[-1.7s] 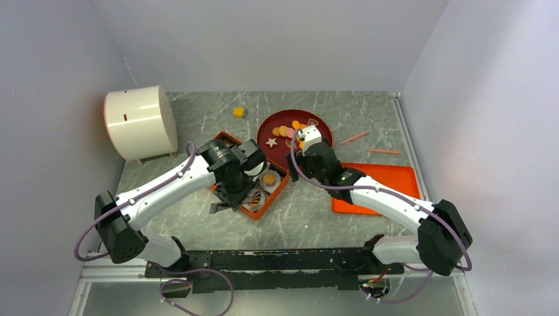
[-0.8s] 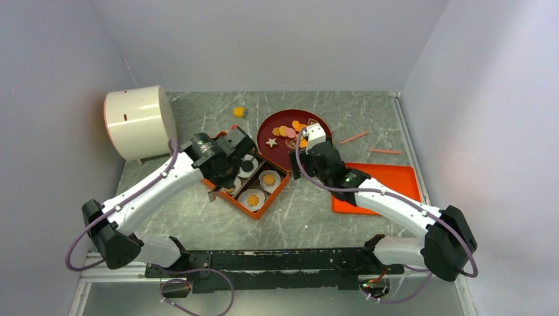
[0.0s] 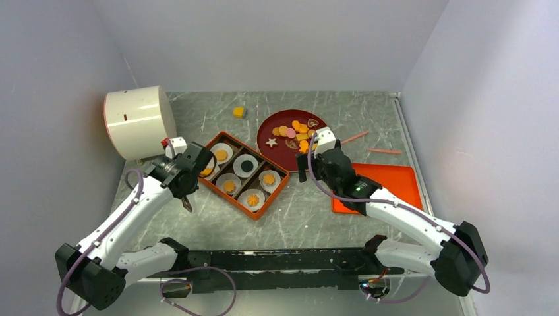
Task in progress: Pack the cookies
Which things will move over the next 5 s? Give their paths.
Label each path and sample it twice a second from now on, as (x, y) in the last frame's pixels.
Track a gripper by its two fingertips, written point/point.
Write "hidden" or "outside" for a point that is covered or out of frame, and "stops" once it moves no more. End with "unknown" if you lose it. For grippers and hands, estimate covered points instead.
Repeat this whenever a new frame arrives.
orange box lid: (376, 189) (376, 189) (376, 189) (376, 189) (376, 189) (376, 189) (374, 195) (370, 197) (363, 185) (344, 155) (329, 138)
metal tongs: (186, 194) (193, 209) (192, 213) (190, 210) stops
robot's left gripper: (176, 190)/(182, 188) (182, 210)/(191, 206) (180, 216)/(202, 205) (179, 196)/(203, 183) (181, 166)/(208, 160) (192, 164)/(219, 163) (195, 162)/(221, 162) (196, 160)/(222, 161) (213, 160)/(235, 163) (252, 165)/(272, 174) (277, 158)/(296, 170)
robot's right gripper: (298, 164)/(323, 155) (300, 166)/(325, 157) (301, 167)/(326, 159) (311, 166)/(337, 162) (323, 178)/(341, 178) (327, 186)/(333, 187) (331, 188)/(332, 188) (329, 190)/(330, 190) (323, 171)/(323, 171) (312, 140)/(313, 140) (306, 120)/(307, 120)

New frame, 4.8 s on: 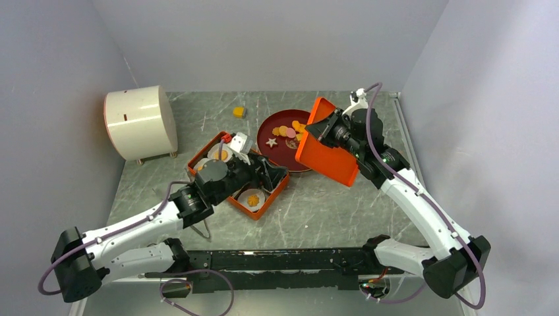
orange box lid: (334, 143) (321, 129) (317, 126) (309, 124) (309, 116) (301, 120) (294, 123) (287, 126) (305, 123) (312, 126) (310, 131)
robot's left gripper: (269, 157)/(287, 168) (286, 157)/(305, 169) (294, 148)/(312, 156) (303, 141)/(306, 142) (293, 133)/(297, 136) (290, 130)/(293, 133) (288, 136)/(290, 138) (277, 139)/(283, 147) (226, 122)/(249, 139) (206, 116)/(230, 123) (201, 141)/(223, 143)
robot's right gripper: (308, 127)/(308, 127) (304, 110)/(304, 111) (302, 106)/(302, 106) (300, 107)/(300, 107) (311, 104)/(320, 110) (308, 118)/(320, 127) (308, 128)/(312, 132) (305, 133)/(307, 135) (322, 127)/(324, 129) (323, 130)/(324, 132) (323, 136)/(325, 137)

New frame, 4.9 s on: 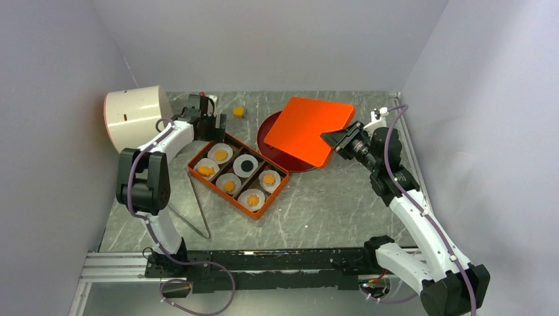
orange box lid: (310, 130) (311, 133) (305, 137) (290, 150) (271, 162) (267, 169) (260, 167) (256, 169) (258, 177) (256, 181) (259, 185)
orange cookie box with paper cups: (238, 175) (240, 178) (258, 189) (263, 193) stops
round orange cookie: (252, 201) (256, 203) (277, 213) (285, 217) (286, 217) (283, 217) (281, 216) (281, 216) (281, 216) hidden hidden
robot's left gripper: (200, 136)/(222, 139) (204, 153)/(225, 153) (216, 168)/(235, 165) (213, 168)/(234, 163) (186, 160)/(211, 152) (192, 168)/(215, 160) (189, 164)/(213, 156) (187, 159)/(212, 151) (198, 170)/(221, 164) (202, 172)/(225, 166) (204, 175)/(227, 170)
robot's right gripper: (322, 134)/(324, 136) (324, 138)/(326, 139) (320, 141)/(322, 142) (311, 152)/(313, 153) (292, 163)/(294, 164) (281, 177)/(282, 178) (283, 167)/(284, 168) (275, 174)/(277, 175) (279, 184)/(280, 186) (278, 189)/(280, 191) (283, 194)/(285, 196)

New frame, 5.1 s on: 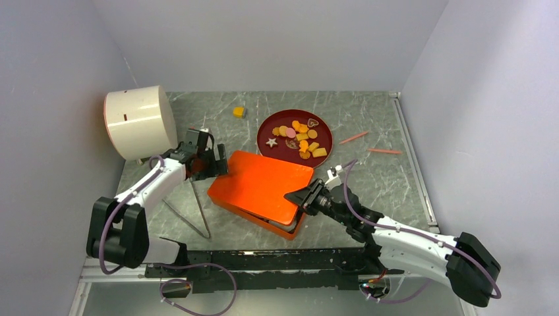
robot's left gripper: (206, 177)/(228, 172) (217, 177)/(236, 174) (219, 178)/(238, 176) (220, 179)/(239, 178) (220, 180)/(239, 178) (217, 183)/(237, 180) (215, 184)/(235, 180) (215, 184)/(236, 181) (211, 167)/(232, 163) (214, 169)/(234, 165) (217, 169)/(236, 165)
robot's right gripper: (285, 195)/(287, 197) (290, 203)/(296, 208) (295, 201)/(308, 207) (295, 202)/(312, 209) (291, 204)/(306, 208) (295, 195)/(304, 199) (296, 196)/(303, 198) (299, 183)/(309, 187) (308, 170)/(316, 175) (309, 173)/(312, 175) (308, 173)/(311, 175)

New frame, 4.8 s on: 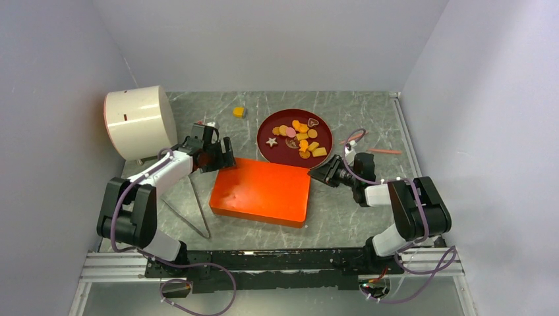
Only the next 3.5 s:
robot's left gripper: (217, 169)/(236, 164) (210, 169)/(230, 165) (202, 191)/(222, 187) (209, 199)/(227, 195) (213, 199)/(230, 194) (222, 202)/(240, 199) (188, 163)/(215, 159) (126, 147)/(158, 138)
robot's right gripper: (309, 175)/(311, 176) (310, 175)/(316, 179) (312, 190)/(319, 193) (299, 217)/(306, 218) (302, 217)/(306, 218) (322, 175)/(339, 177) (360, 141)/(389, 147) (389, 131)/(421, 141)

